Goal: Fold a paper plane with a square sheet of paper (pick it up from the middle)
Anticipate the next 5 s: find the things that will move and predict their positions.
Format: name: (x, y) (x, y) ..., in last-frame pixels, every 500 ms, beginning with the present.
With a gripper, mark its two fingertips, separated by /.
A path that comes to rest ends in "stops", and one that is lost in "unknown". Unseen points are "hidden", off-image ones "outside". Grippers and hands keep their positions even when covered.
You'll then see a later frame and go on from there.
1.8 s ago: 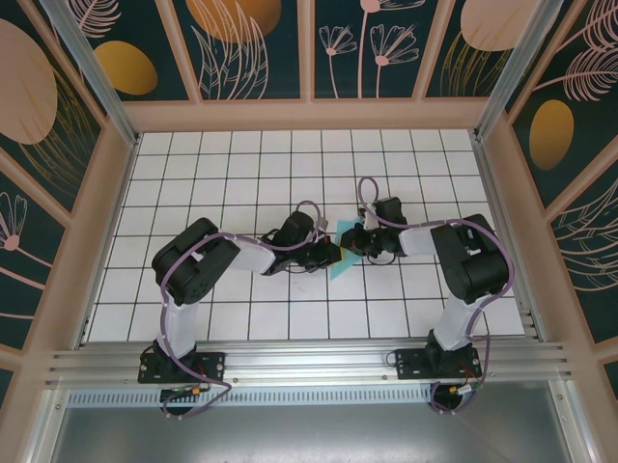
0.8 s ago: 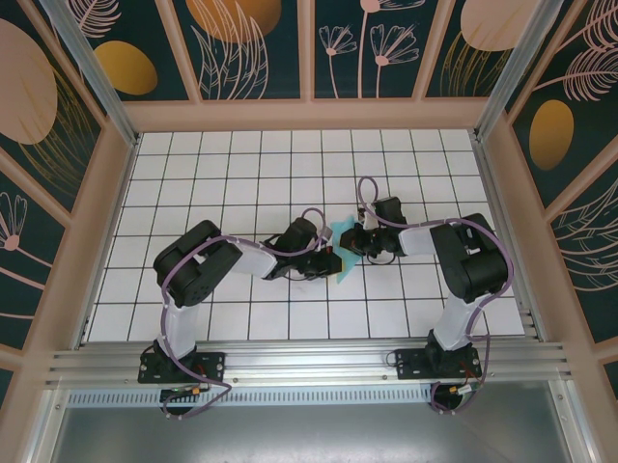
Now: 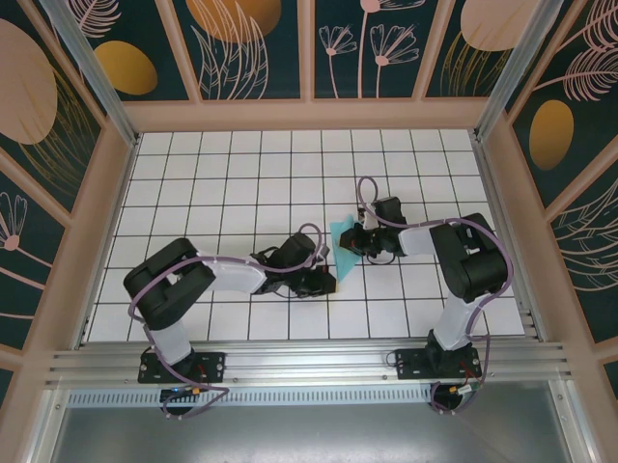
robot's left gripper: (336, 290)/(336, 290) (345, 252)/(346, 252) (344, 257)/(345, 257) (340, 261)/(340, 261) (340, 261)/(340, 261) (340, 261)/(340, 261) (340, 258)/(340, 258) (339, 258)/(340, 258) (339, 258)/(340, 258) (339, 258)/(340, 257) (334, 261)/(334, 261)
robot's right gripper: (339, 244)/(340, 245) (339, 244)/(340, 245) (339, 244)/(340, 245) (338, 243)/(340, 245) (348, 237)/(350, 238) (340, 245)/(341, 245) (340, 239)/(341, 240) (340, 230)/(342, 231) (343, 220)/(345, 221) (345, 207)/(347, 209) (350, 202)/(352, 204)

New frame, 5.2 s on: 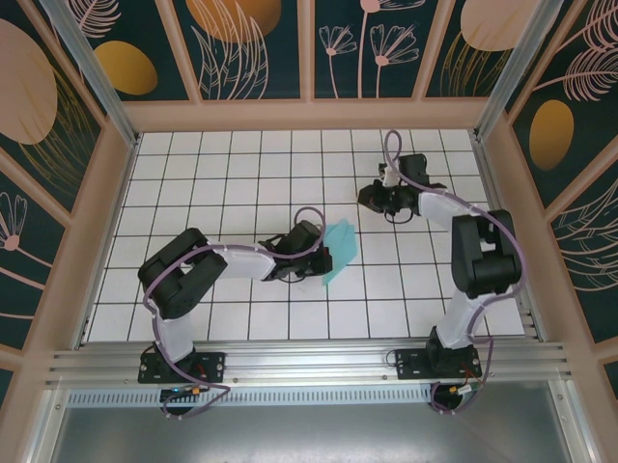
robot's left gripper: (329, 266)/(329, 266) (325, 272)/(326, 272) (325, 272)/(326, 272) (325, 273)/(326, 273) (325, 272)/(326, 272) (325, 272)/(325, 272) (328, 268)/(330, 267) (324, 280)/(327, 279) (323, 284)/(326, 283) (320, 296)/(322, 296) (318, 273)/(320, 273)
robot's right gripper: (356, 200)/(358, 201) (334, 236)/(334, 237) (335, 238)/(335, 239) (347, 223)/(348, 223) (340, 222)/(341, 222) (332, 243)/(332, 243) stops

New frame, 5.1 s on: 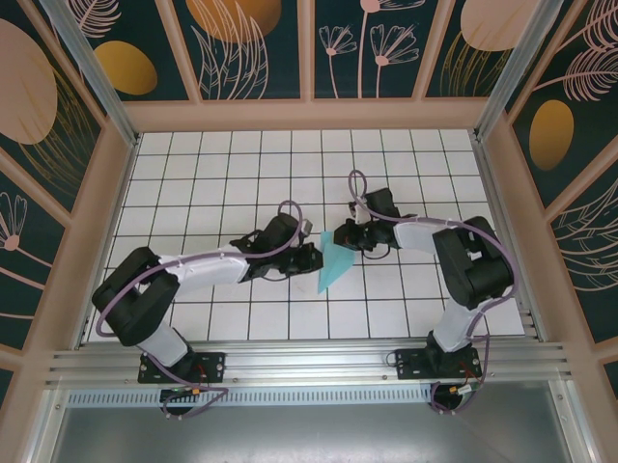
robot's right gripper: (333, 241)/(335, 241) (349, 247)/(357, 250) (349, 254)/(358, 260) (345, 255)/(354, 260) (348, 254)/(357, 260) (349, 254)/(358, 259) (349, 254)/(358, 259) (343, 254)/(351, 259) (338, 258)/(345, 262) (337, 256)/(342, 259) (335, 259)/(339, 262)

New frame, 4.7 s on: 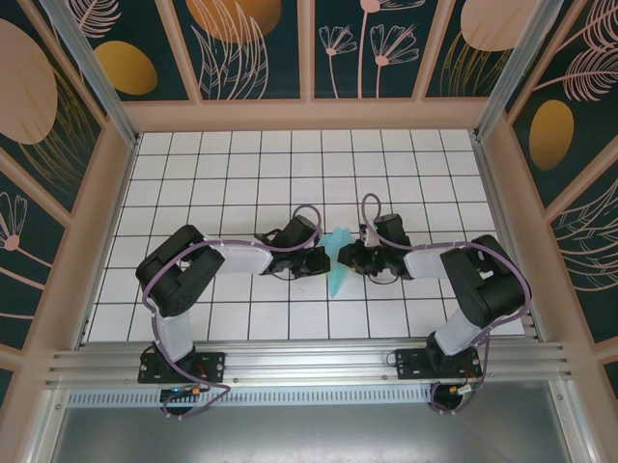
light blue folded paper: (336, 258) (335, 258) (343, 252) (351, 246) (330, 255) (310, 257) stops
robot's left gripper: (327, 268)/(329, 268) (327, 269)/(329, 268) (318, 263)/(322, 262) (275, 245)/(283, 242) (234, 254)/(243, 247) (236, 259)/(245, 251) (262, 259)/(274, 251) (270, 263)/(283, 255) (278, 262)/(290, 254) stops
robot's right gripper: (336, 259)/(341, 262) (334, 259)/(337, 261) (339, 252)/(340, 252) (351, 239)/(352, 239) (329, 257)/(332, 256) (298, 258)/(314, 254) (317, 245)/(322, 246) (315, 260)/(317, 261) (325, 265)/(326, 266) (326, 261)/(329, 262) (319, 262)/(321, 262)

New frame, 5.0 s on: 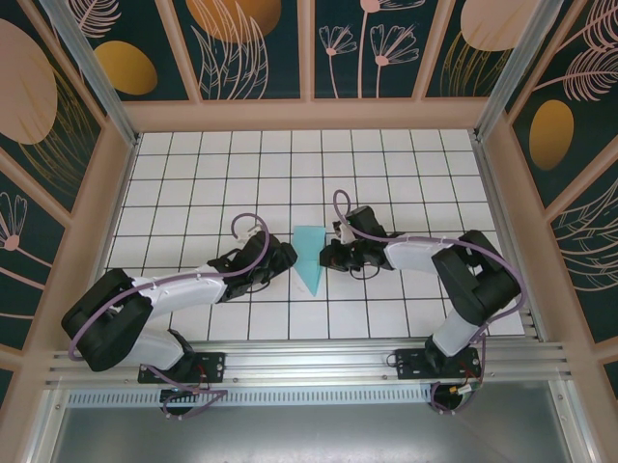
robot's left gripper: (277, 262)/(291, 253) (276, 262)/(290, 253) (276, 262)/(290, 254) (279, 264)/(294, 255) (290, 263)/(304, 254) (303, 257)/(315, 249) (306, 248)/(312, 244) (310, 250)/(311, 249) stops
robot's right gripper: (319, 262)/(321, 263) (316, 258)/(318, 259) (313, 262)/(316, 262) (321, 266)/(323, 266) (321, 266)/(323, 266) (322, 265)/(324, 266) (322, 265)/(324, 266) (324, 262)/(331, 263) (324, 280)/(333, 275) (319, 286)/(328, 276) (316, 277)/(323, 269)

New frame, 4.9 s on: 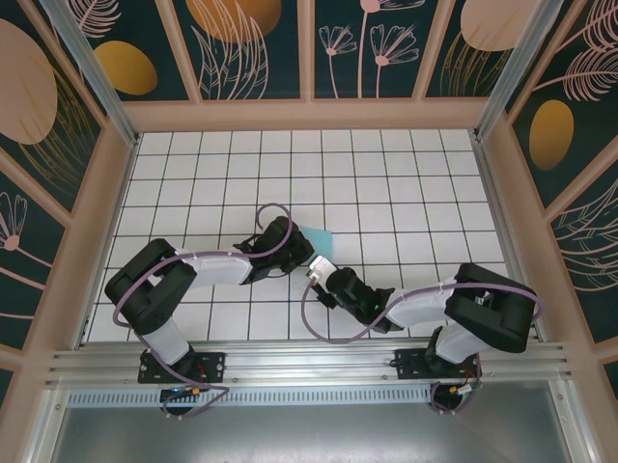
robot's left gripper: (310, 250)/(311, 249) (310, 250)/(311, 249) (309, 251)/(309, 251) (309, 251)/(309, 251) (307, 252)/(308, 251) (294, 244)/(307, 234) (281, 243)/(294, 231) (290, 247)/(302, 237) (295, 252)/(309, 240) (299, 257)/(316, 242) (306, 257)/(315, 249)
robot's right gripper: (316, 278)/(323, 269) (316, 274)/(321, 269) (315, 275)/(321, 268) (314, 271)/(319, 266) (318, 269)/(319, 267) (321, 269)/(322, 269) (321, 266)/(322, 265) (326, 273)/(326, 273) stops

